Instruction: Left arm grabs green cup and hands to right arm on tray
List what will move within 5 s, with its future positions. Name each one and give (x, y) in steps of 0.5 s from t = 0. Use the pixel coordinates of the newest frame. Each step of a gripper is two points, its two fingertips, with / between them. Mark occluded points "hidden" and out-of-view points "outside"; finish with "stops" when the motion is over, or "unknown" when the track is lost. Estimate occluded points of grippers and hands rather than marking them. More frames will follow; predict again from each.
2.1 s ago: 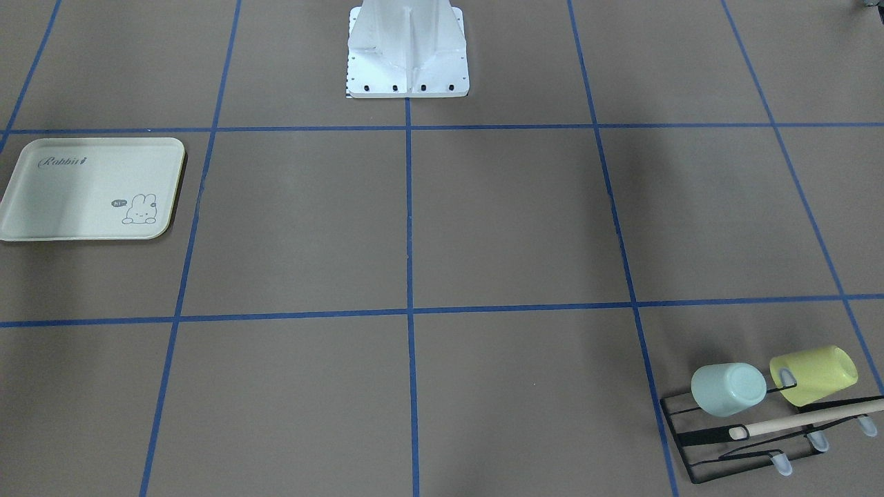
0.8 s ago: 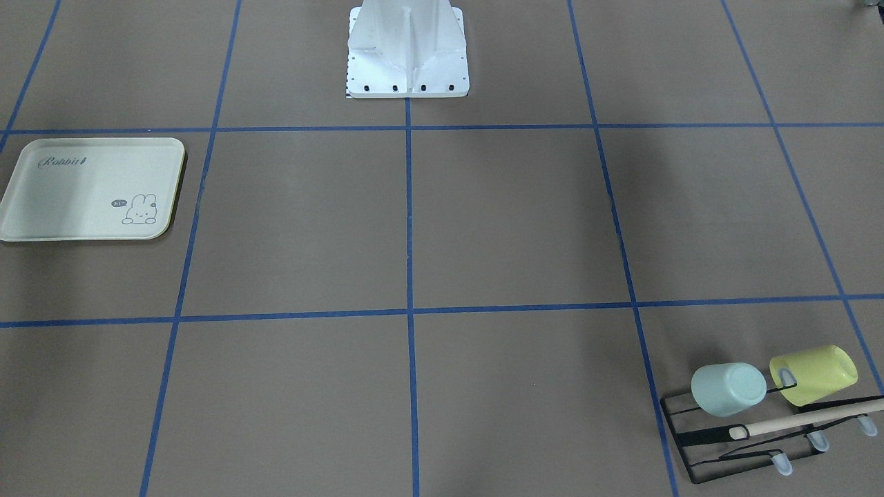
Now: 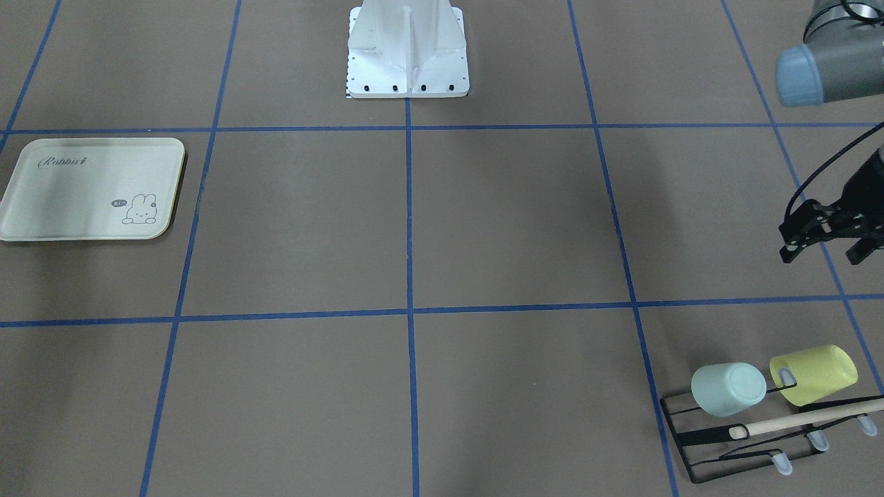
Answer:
pale green cup: (728, 388) (728, 388) (728, 388) (728, 388) (728, 388) (728, 388) (728, 388) (738, 376) (755, 354) (696, 316) (581, 266)
right gripper: (786, 258)/(854, 261) (749, 310)/(818, 313) (719, 348)/(789, 351) (707, 357)/(775, 360) (706, 367)/(771, 371) (706, 377)/(766, 381) (709, 385)/(757, 386) (721, 375)/(761, 374) (742, 351)/(776, 349) (683, 311)/(713, 308) (569, 260)/(596, 258)

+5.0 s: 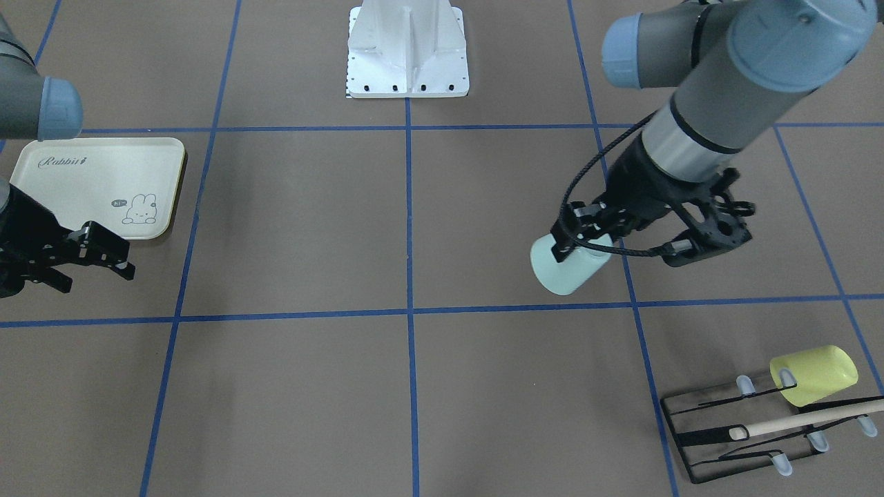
pale green cup: (570, 261) (490, 217) (412, 172) (398, 129) (383, 86) (368, 44) (369, 31) (367, 23) (356, 21) (347, 19) (343, 19)
left gripper: (131, 272)/(69, 286) (197, 233)/(151, 251) (260, 194)/(232, 217) (275, 145)/(263, 175) (291, 95)/(294, 133) (306, 45)/(324, 90) (315, 37)/(333, 84) (322, 31)/(339, 79) (325, 26)/(343, 70) (326, 26)/(343, 62) (324, 34)/(334, 55)
right gripper: (558, 255)/(584, 253) (482, 209)/(504, 210) (408, 163)/(426, 167) (396, 120)/(412, 126) (384, 78)/(398, 85) (372, 35)/(383, 43) (374, 26)/(384, 34) (373, 20)/(383, 29) (363, 19)/(373, 27) (356, 18)/(366, 26) (355, 18)/(365, 26)

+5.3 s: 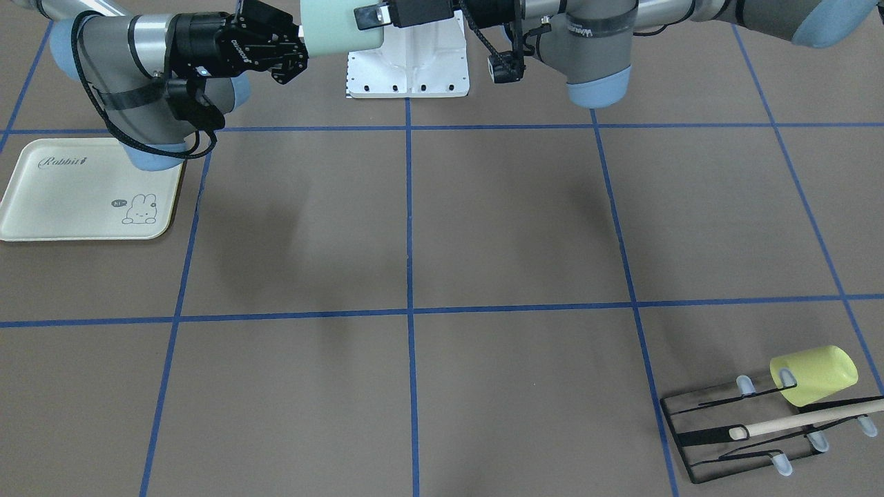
pale green cup: (341, 19) (311, 36) (282, 79) (255, 139) (229, 200) (190, 222) (141, 209) (92, 196) (84, 188) (76, 179) (75, 177)
left gripper: (323, 40)/(329, 51) (290, 55)/(294, 66) (260, 91)/(262, 102) (233, 142)/(232, 152) (205, 192)/(201, 202) (168, 211)/(162, 220) (121, 199)/(114, 208) (74, 188)/(67, 196) (67, 179)/(60, 188) (61, 171)/(54, 179) (62, 169)/(34, 176)
right gripper: (355, 18)/(365, 26) (367, 22)/(377, 28) (374, 39)/(386, 43) (379, 65)/(392, 68) (384, 91)/(398, 92) (399, 125)/(418, 122) (422, 166)/(453, 159) (446, 207)/(489, 196) (455, 213)/(499, 201) (464, 219)/(510, 206) (473, 219)/(521, 208)

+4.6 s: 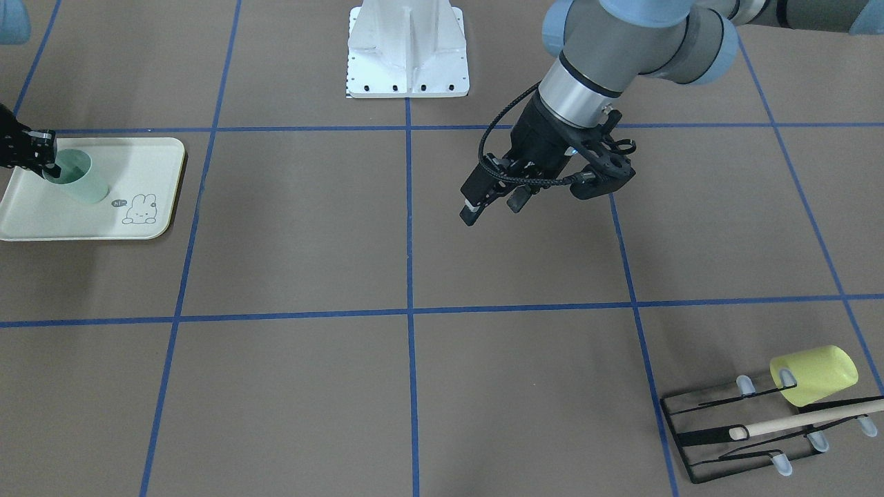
left gripper: (59, 168)/(53, 177) (63, 170)/(28, 175) outside outside outside outside outside outside outside outside outside
right gripper: (467, 221)/(512, 207) (476, 218)/(524, 208) (567, 200)/(624, 197) (670, 180)/(736, 183) outside outside outside outside outside outside outside

